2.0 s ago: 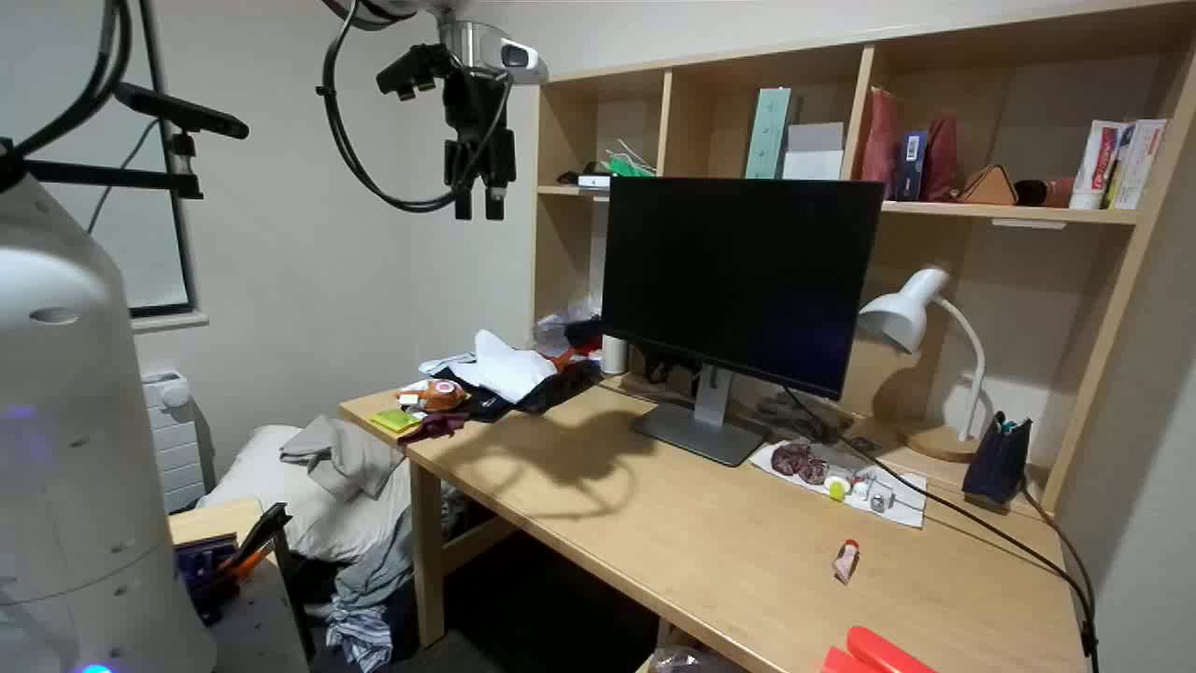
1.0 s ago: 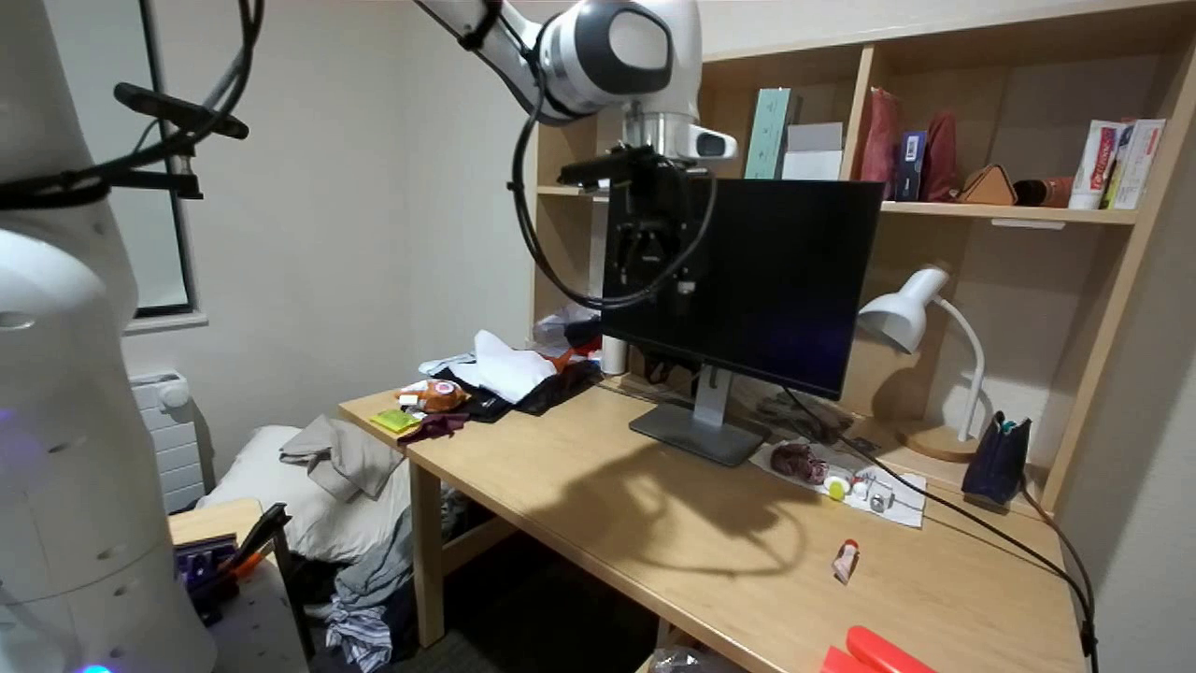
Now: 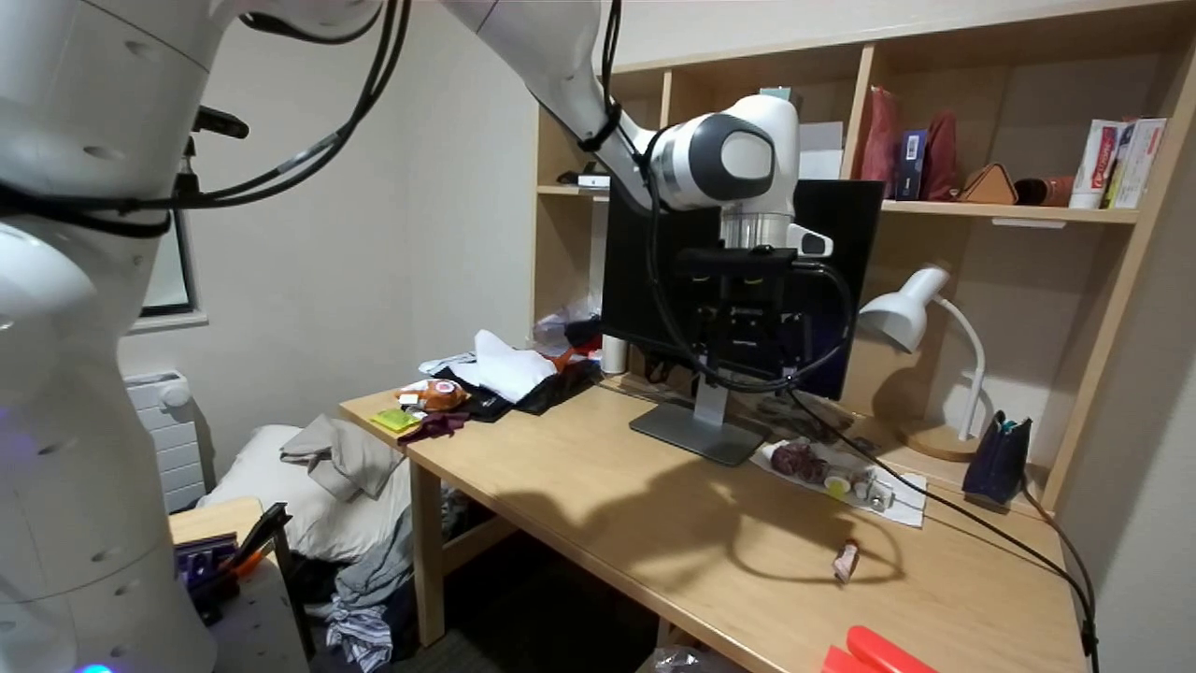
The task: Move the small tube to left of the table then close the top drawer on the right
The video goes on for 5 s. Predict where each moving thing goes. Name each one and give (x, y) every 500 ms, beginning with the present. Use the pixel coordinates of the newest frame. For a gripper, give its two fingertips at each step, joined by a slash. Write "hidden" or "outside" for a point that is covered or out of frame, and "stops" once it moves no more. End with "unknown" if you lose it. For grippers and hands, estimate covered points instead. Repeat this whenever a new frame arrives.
small pink and white tube: (847, 561) (847, 561) (847, 561) (847, 561) (847, 561) (847, 561) (847, 561) (845, 559) (843, 557) (810, 500) (764, 447)
gripper: (778, 396)/(714, 385) (819, 452)/(755, 438) (870, 513)/(801, 493) (864, 525)/(797, 501) (858, 528)/(793, 504) (863, 536)/(797, 511) (874, 582)/(806, 552) (863, 577)/(819, 558) (847, 567)/(836, 562) (831, 521)/(827, 520) (760, 461)/(756, 461)

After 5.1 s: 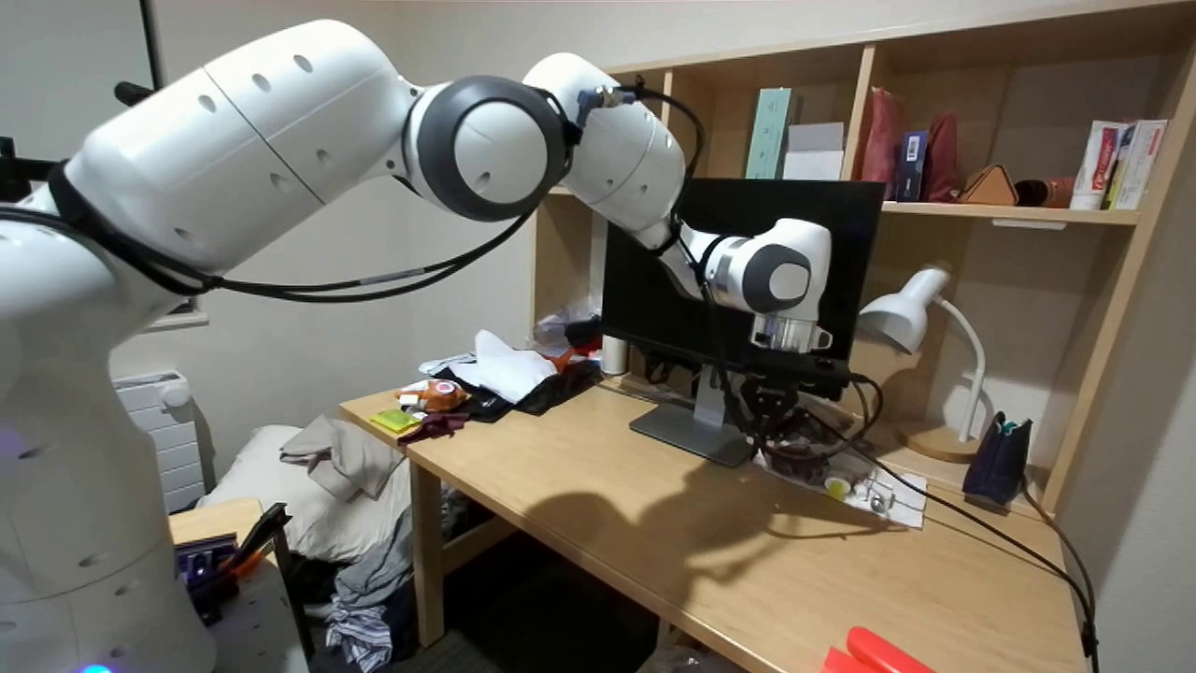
small pink and white tube: (757, 441) (753, 445) (695, 425) (612, 400) (587, 396) (558, 400) (464, 400) (420, 405) (431, 417) (442, 428) (447, 434)
gripper: (759, 460)/(755, 459) (762, 465)/(759, 465) (700, 439)/(697, 439) (601, 406)/(598, 406) (591, 406)/(589, 406) (559, 408)/(556, 408) (444, 400)/(442, 400) (422, 393)/(420, 393) (435, 396)/(432, 396) (445, 417)/(439, 418) (457, 412)/(434, 414)

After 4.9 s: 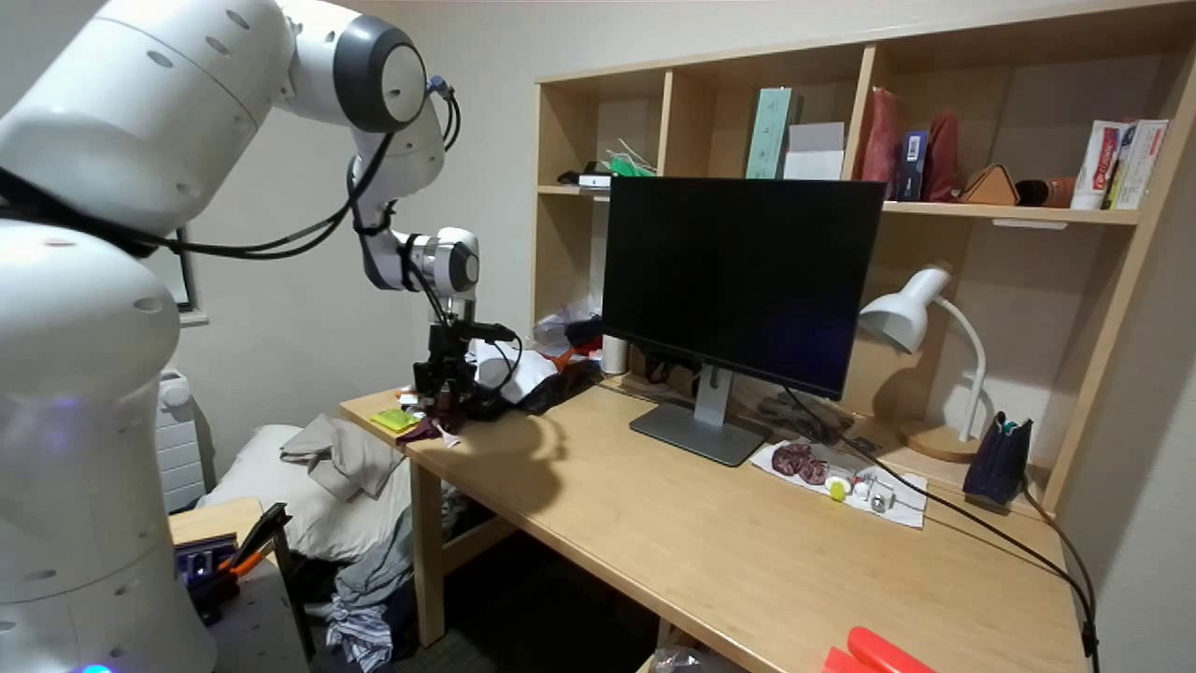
gripper: (454, 414)/(434, 417) (503, 396)/(461, 399) (544, 433)/(488, 428) (586, 453)/(519, 437) (592, 449)/(525, 434) (707, 466)/(638, 449) (775, 564)/(694, 524) (767, 586)/(699, 536) outside outside outside

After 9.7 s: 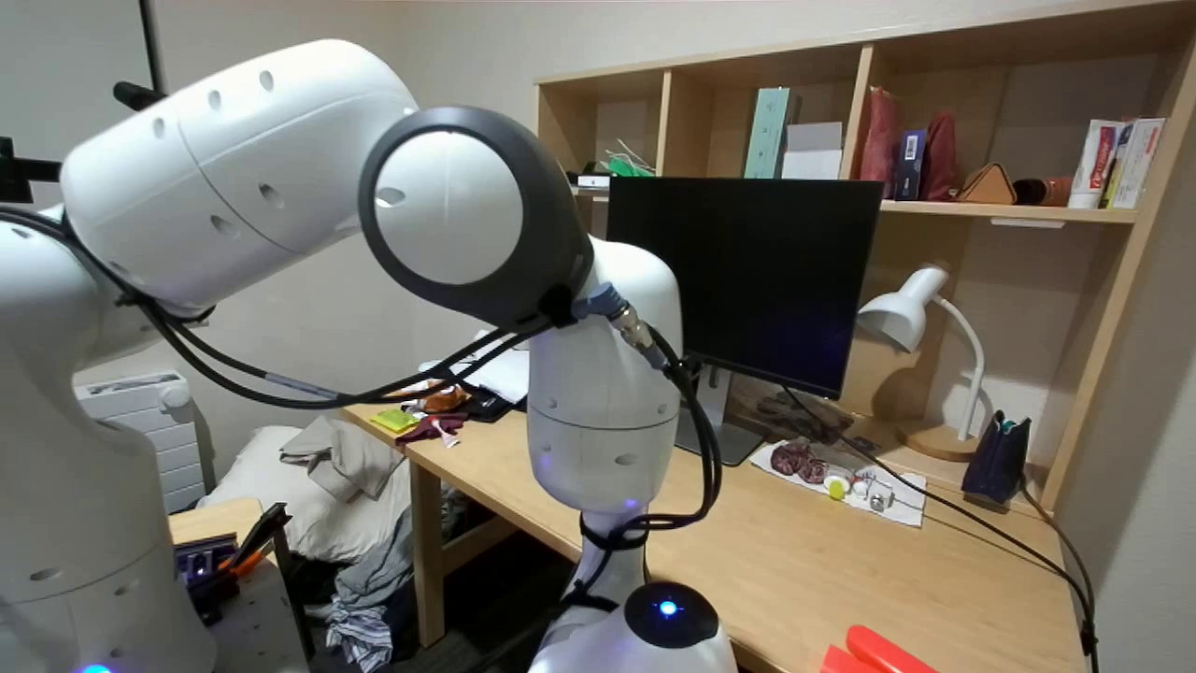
gripper: outside outside outside outside outside outside outside (647, 647)/(606, 586) (598, 460)/(544, 440) (509, 348)/(455, 339) (506, 346)/(452, 338)

